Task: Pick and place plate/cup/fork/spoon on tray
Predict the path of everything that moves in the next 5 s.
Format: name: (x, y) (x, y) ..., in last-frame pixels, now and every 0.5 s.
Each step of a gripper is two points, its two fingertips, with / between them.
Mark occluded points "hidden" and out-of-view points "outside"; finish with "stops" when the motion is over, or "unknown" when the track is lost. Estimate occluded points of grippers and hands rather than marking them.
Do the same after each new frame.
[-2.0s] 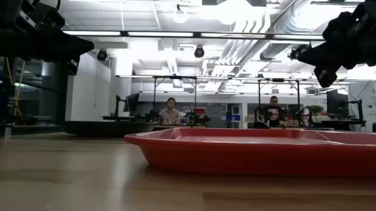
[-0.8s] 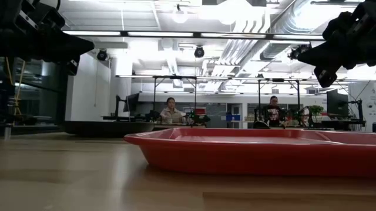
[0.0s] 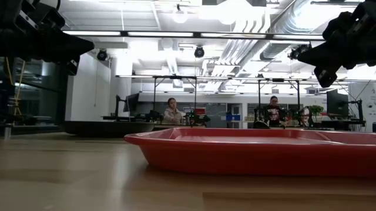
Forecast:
robot's left gripper: (94, 46)/(94, 46) (94, 46)/(94, 46) (94, 46)/(94, 46) (94, 46)/(94, 46) (94, 46)/(94, 46) (97, 47)/(97, 47) (103, 40)/(103, 38) (114, 43)/(119, 34) (110, 62)/(118, 54) (111, 91)/(117, 86) (118, 111)/(122, 108)

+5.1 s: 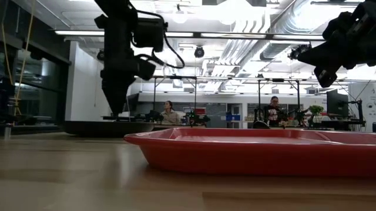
dark round plate: (109, 128) (108, 128) (106, 127) (109, 126) (113, 121) (116, 116) (145, 70) (187, 51) (218, 72) (235, 93) (253, 114)
robot's left gripper: (117, 115)/(120, 114) (115, 133)/(120, 137) (117, 135)/(122, 138) (118, 135)/(119, 135) (119, 129)/(119, 130) (125, 109)/(125, 109) (150, 65)/(150, 65) (178, 48)/(178, 48) (199, 71)/(199, 72) (223, 106)/(223, 106) (223, 119)/(223, 119)

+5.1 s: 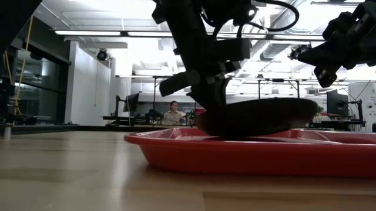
dark round plate: (256, 118) (262, 119) (264, 128) stops
robot's left gripper: (225, 119)/(224, 119) (227, 119)/(226, 119) (228, 118)/(223, 122) (221, 114)/(212, 120) (233, 68)/(229, 68) (234, 35)/(232, 33) outside outside outside outside outside

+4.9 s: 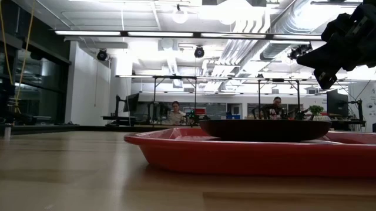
amber translucent cup: hidden hidden hidden (47, 37) (168, 68) (193, 93) (191, 98) (190, 104) (193, 104) stops
robot's left gripper: outside outside outside (86, 7)/(86, 7) (165, 66)/(165, 66) (183, 82)/(183, 82) (179, 85)/(179, 85) (180, 91)/(180, 91) (182, 92)/(183, 91) (179, 92)/(186, 91) (185, 80)/(196, 77)

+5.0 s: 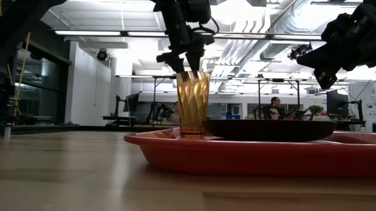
robot's left gripper: (185, 80)/(196, 77) (201, 45)/(210, 39) (220, 7)/outside outside outside outside outside outside stops
robot's right gripper: (298, 63)/(298, 63) (298, 63)/(298, 63) (298, 63)/(298, 63) (298, 63)/(298, 63) (298, 63)/(298, 63) (298, 63)/(298, 63) (298, 63)/(298, 63) (298, 63)/(298, 63) (293, 41)/(293, 41) (291, 39)/(291, 40) (293, 42)/(293, 48)

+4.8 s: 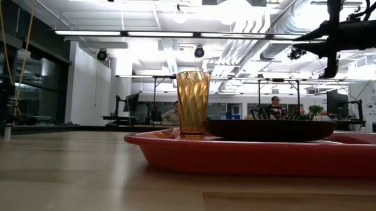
robot's right gripper: (292, 42)/(292, 45) (294, 45)/(295, 53) (292, 42)/(297, 52) (288, 38)/(294, 48) (285, 42)/(291, 52) (284, 43)/(290, 53) (283, 40)/(289, 50) (283, 40)/(289, 50) (280, 51)/(288, 58) (304, 111)/(317, 111) (300, 130)/(313, 129)

